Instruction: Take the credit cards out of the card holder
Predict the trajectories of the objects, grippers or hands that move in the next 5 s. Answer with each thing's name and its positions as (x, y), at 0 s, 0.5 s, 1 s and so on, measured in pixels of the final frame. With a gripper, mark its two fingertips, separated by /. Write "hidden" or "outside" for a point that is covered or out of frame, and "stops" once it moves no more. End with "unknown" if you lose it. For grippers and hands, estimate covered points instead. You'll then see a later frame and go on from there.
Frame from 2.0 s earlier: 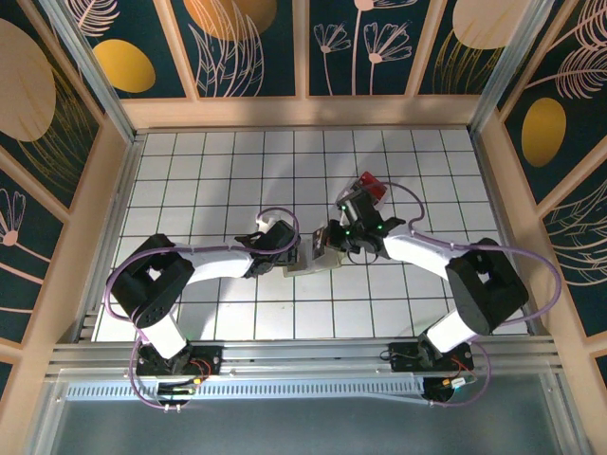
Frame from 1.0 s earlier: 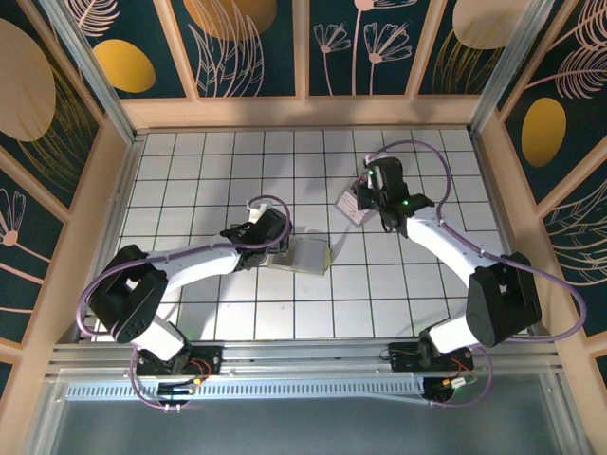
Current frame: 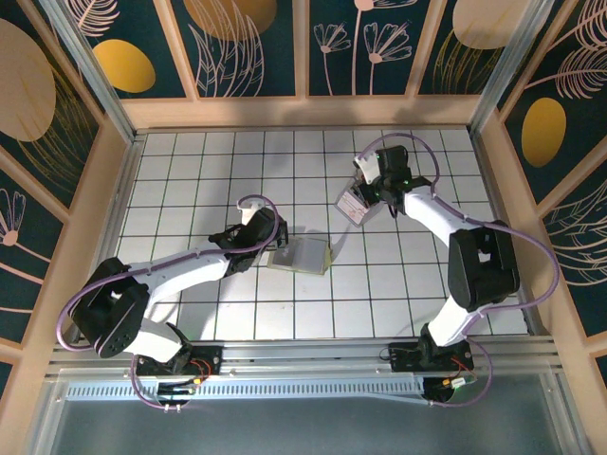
robot's left gripper: (243, 229)/(277, 227) (243, 230)/(276, 227) (242, 230)/(276, 227) (242, 230)/(275, 227) (241, 229)/(275, 227) (234, 228)/(267, 221) (205, 240)/(235, 224) (202, 248)/(230, 230) (203, 247)/(231, 229) (204, 241)/(231, 223) (203, 241)/(231, 223)
robot's right gripper: (364, 186)/(364, 186) (367, 190)/(367, 190) (362, 193)/(362, 192) (356, 191)/(356, 191) (363, 182)/(368, 179) (364, 181)/(370, 181) (294, 247)/(310, 245) (274, 251)/(298, 246) (283, 255)/(297, 251) (289, 268)/(297, 265) (304, 257)/(315, 254)

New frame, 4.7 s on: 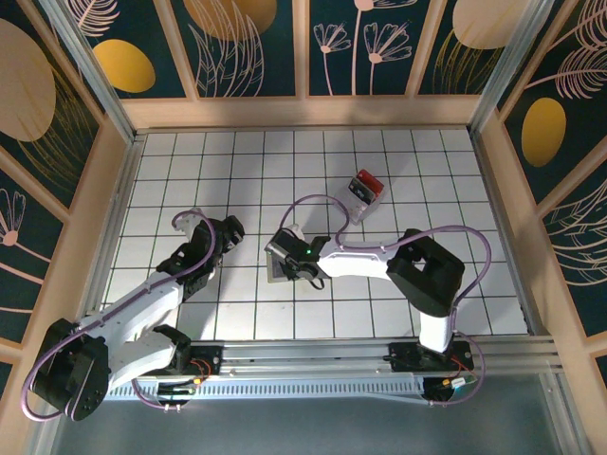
robot's left gripper: (203, 241)/(231, 223) (203, 240)/(231, 223) (203, 237)/(232, 221) (205, 240)/(234, 223) (204, 242)/(232, 224) (204, 242)/(232, 224) (210, 237)/(239, 224) (229, 237)/(262, 234) (245, 251)/(278, 253) (241, 255)/(274, 254) (240, 256)/(273, 253)
robot's right gripper: (293, 264)/(302, 260) (311, 253)/(322, 250) (321, 244)/(332, 243) (294, 238)/(304, 236) (276, 265)/(294, 259) (272, 269)/(292, 262) (288, 264)/(301, 260) (307, 262)/(318, 260) (317, 255)/(326, 254) (320, 238)/(328, 238) (313, 234)/(316, 234)

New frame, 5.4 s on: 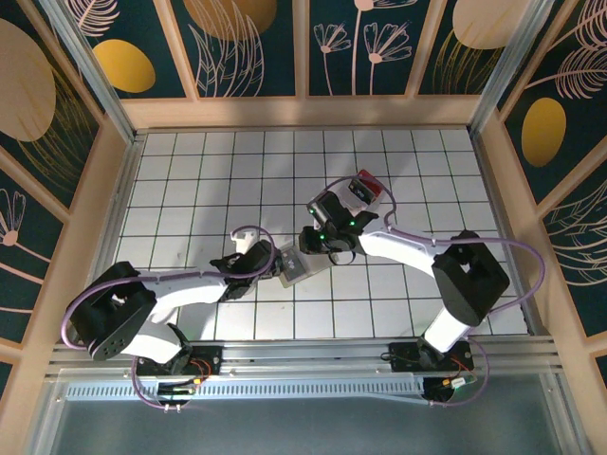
black and gold credit card: (293, 264) (294, 264) (296, 262) (299, 260) (305, 257) stops
robot's right gripper: (303, 245)/(309, 245) (299, 258)/(304, 258) (297, 261)/(301, 261) (297, 261)/(299, 261) (296, 263)/(298, 263) (295, 262)/(298, 263) (295, 260)/(298, 261) (291, 257)/(295, 258) (292, 260)/(295, 261) (295, 252)/(298, 253) (294, 258)/(299, 260)

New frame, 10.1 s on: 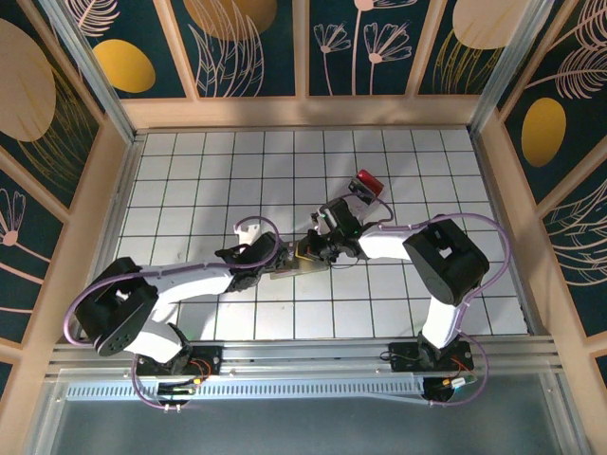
black and gold credit card: (305, 249) (307, 248) (308, 246) (314, 236) (320, 225) (330, 210) (353, 183) (360, 186) stops
robot's left gripper: (241, 256)/(274, 251) (242, 259)/(275, 256) (243, 258)/(276, 255) (244, 257)/(277, 254) (244, 258)/(276, 253) (243, 256)/(275, 252) (237, 251)/(269, 248) (237, 245)/(270, 242) stops
robot's right gripper: (298, 254)/(298, 254) (300, 254)/(300, 254) (300, 253)/(302, 253) (296, 251)/(299, 252) (306, 246)/(306, 246) (331, 209)/(331, 209) (355, 179)/(356, 178) (363, 177)/(363, 177) (364, 185)/(364, 185) (362, 191)/(363, 191) (362, 184)/(367, 182)

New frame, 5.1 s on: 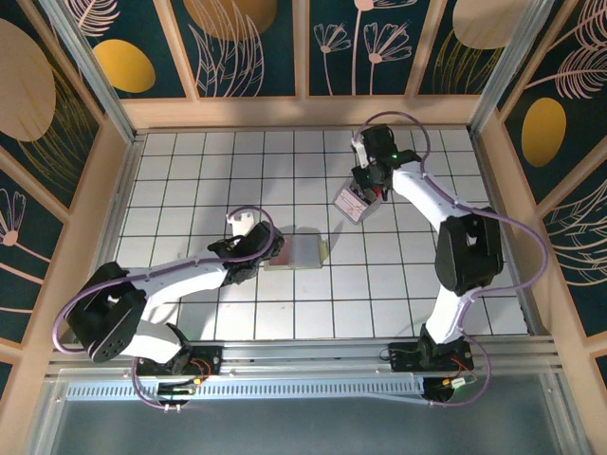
pale green card holder: (295, 251) (295, 251) (295, 251) (295, 251) (295, 251) (295, 251) (298, 252) (315, 253) (327, 253) (335, 250) (344, 247)
robot's left gripper: (233, 242)/(266, 236) (216, 248)/(247, 233) (199, 256)/(226, 237) (192, 262)/(216, 240) (193, 266)/(216, 244) (193, 266)/(217, 244) (197, 250)/(223, 231) (219, 242)/(248, 228) (222, 240)/(251, 227) (228, 238)/(259, 227) (253, 236)/(285, 232)
robot's right gripper: (363, 179)/(369, 177) (320, 205)/(331, 204) (278, 248)/(293, 246) (263, 253)/(283, 248) (265, 256)/(283, 251) (270, 258)/(286, 253) (283, 255)/(287, 254) (305, 256)/(314, 255) (316, 256)/(329, 255) (338, 252)/(346, 252) (347, 244)/(359, 245)

